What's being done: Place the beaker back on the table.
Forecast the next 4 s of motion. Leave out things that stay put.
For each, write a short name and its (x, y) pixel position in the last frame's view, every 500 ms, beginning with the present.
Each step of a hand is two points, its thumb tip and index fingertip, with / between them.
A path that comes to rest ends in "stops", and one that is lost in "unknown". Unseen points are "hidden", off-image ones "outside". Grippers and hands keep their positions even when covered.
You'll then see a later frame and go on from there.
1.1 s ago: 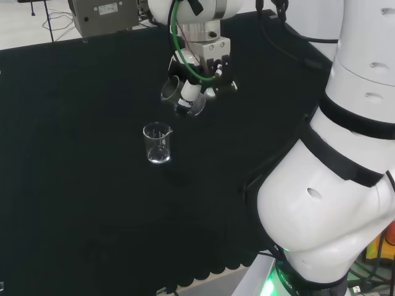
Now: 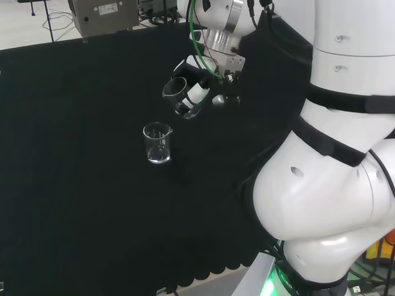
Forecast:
clear glass beaker: (181, 98) (173, 104) (165, 109) (166, 110) (169, 111) stops
white and black robot hand: (179, 112)/(174, 83) (172, 115)/(166, 89) (164, 119)/(159, 95) (165, 120)/(160, 96) (167, 121)/(162, 97) (169, 122)/(164, 98) (170, 123)/(162, 97) (173, 119)/(162, 86) (174, 110)/(164, 71)

